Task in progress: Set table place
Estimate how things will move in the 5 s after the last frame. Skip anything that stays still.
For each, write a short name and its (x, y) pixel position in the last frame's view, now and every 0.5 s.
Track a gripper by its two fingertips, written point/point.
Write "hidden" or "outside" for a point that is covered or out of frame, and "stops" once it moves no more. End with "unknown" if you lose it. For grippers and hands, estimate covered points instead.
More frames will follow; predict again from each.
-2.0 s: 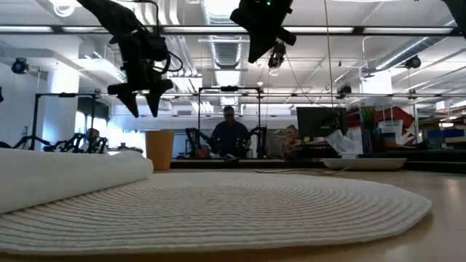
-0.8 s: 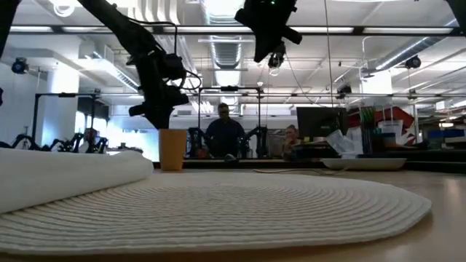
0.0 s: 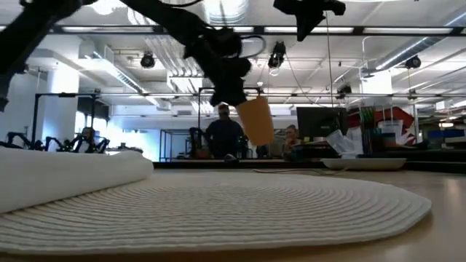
orange cup: (256, 121) (252, 134) (248, 147) stops
left gripper: (238, 108)/(242, 107) (240, 119)/(244, 118) (242, 130)/(246, 129) (242, 131)/(247, 130) (218, 132)/(225, 131) (178, 131)/(189, 130) (138, 131)/(152, 130) (118, 136)/(135, 135) (111, 144)/(133, 144) (107, 151)/(132, 151) (110, 156)/(135, 154)
right gripper: (298, 41)/(301, 41) (301, 38)/(304, 38) (305, 36)/(308, 36) (305, 36)/(308, 36) (303, 35)/(306, 35) (299, 34)/(302, 34) (295, 33)/(298, 33) (293, 33)/(296, 33) stops

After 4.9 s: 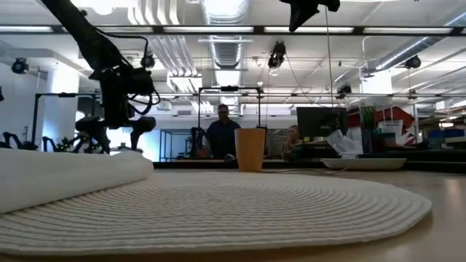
metal utensil: hidden hidden hidden hidden hidden hidden hidden hidden hidden (115, 111) (71, 65)
left gripper: (109, 155)/(134, 154) (111, 159)/(137, 158) (112, 162)/(137, 161) (112, 165)/(137, 164) (112, 168)/(137, 166) (113, 168)/(136, 167) (117, 169)/(133, 167) (124, 166)/(130, 165) (134, 156)/(139, 155) (140, 127)/(146, 125) (127, 99)/(135, 93)

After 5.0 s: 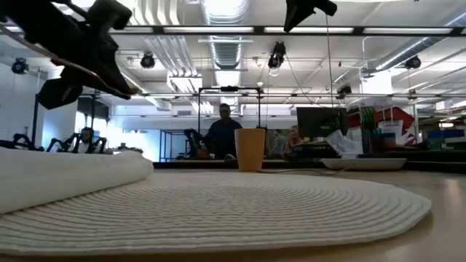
metal utensil: (71, 65) (54, 52) (41, 68) (41, 68) (39, 91) (31, 142) hidden hidden hidden hidden hidden
round white woven placemat: (208, 208) (208, 208) (208, 208) (208, 208) (208, 208) (208, 208) (208, 208) (206, 208) (199, 207) (188, 205) (177, 204)
left gripper: (127, 99)/(135, 93) (112, 92)/(119, 83) (95, 112)/(105, 103) (105, 120)/(109, 108) (96, 130)/(106, 121) (82, 162)/(92, 155) (93, 166)/(103, 160) (95, 170)/(106, 165) (88, 173)/(103, 169) (84, 173)/(103, 169) (80, 173)/(103, 169)

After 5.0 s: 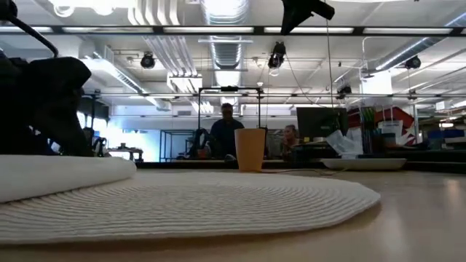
left gripper: (80, 173)/(103, 169) (80, 172)/(101, 168) (79, 170)/(99, 167) (90, 158)/(110, 156) (118, 131)/(138, 132) (101, 129)/(126, 124) (110, 131)/(133, 124) (146, 121)/(163, 110) (167, 101)/(179, 89) (164, 92)/(175, 80) (161, 96)/(173, 84)
right gripper: (282, 34)/(285, 34) (282, 34)/(285, 34) (282, 34)/(285, 34) (282, 34)/(285, 34) (282, 34)/(285, 34) (282, 34)/(285, 34) (298, 42)/(301, 42) (318, 78)/(323, 79) (311, 130)/(320, 131) (302, 145)/(318, 146) (312, 152)/(323, 153)

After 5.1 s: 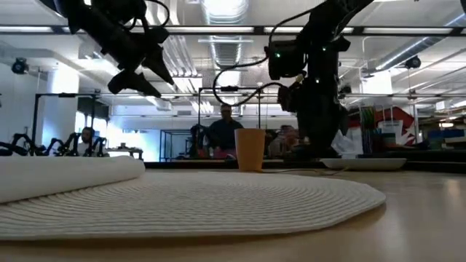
metal fork: (302, 171) (302, 171) (302, 171) (302, 171) (302, 171) (313, 171) (323, 171) (345, 153) (383, 120) (412, 93) (402, 92)
left gripper: (161, 97)/(173, 84) (160, 97)/(173, 84) (160, 97)/(173, 84) (159, 98)/(173, 85) (158, 99)/(171, 86) (158, 99)/(171, 86) (158, 99)/(170, 87) (157, 100)/(170, 89) (156, 100)/(169, 90) (155, 101)/(168, 91) (152, 103)/(165, 93)
right gripper: (315, 154)/(325, 154) (319, 160)/(328, 159) (321, 163)/(330, 162) (317, 168)/(325, 167) (316, 175)/(326, 175) (325, 175)/(332, 174) (334, 174)/(339, 174) (365, 152)/(369, 151) (393, 120)/(400, 120) (410, 96)/(419, 97) (382, 106)/(390, 106)

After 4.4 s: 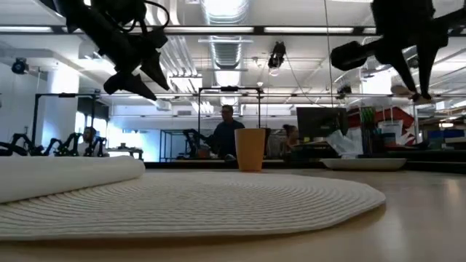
metal fork: (414, 94) (404, 92) (395, 90) (386, 100) (377, 127) (368, 155) (363, 168) (356, 173) (342, 177) (311, 169) (322, 177)
right gripper: (415, 94)/(425, 95) (388, 104)/(396, 105) (360, 115)/(367, 114) (343, 129)/(349, 127) (341, 148)/(347, 147) (339, 168)/(346, 167) (337, 175)/(345, 174) (332, 173)/(340, 172) (322, 170)/(330, 169) (306, 167)/(315, 168) (307, 167)/(316, 167)

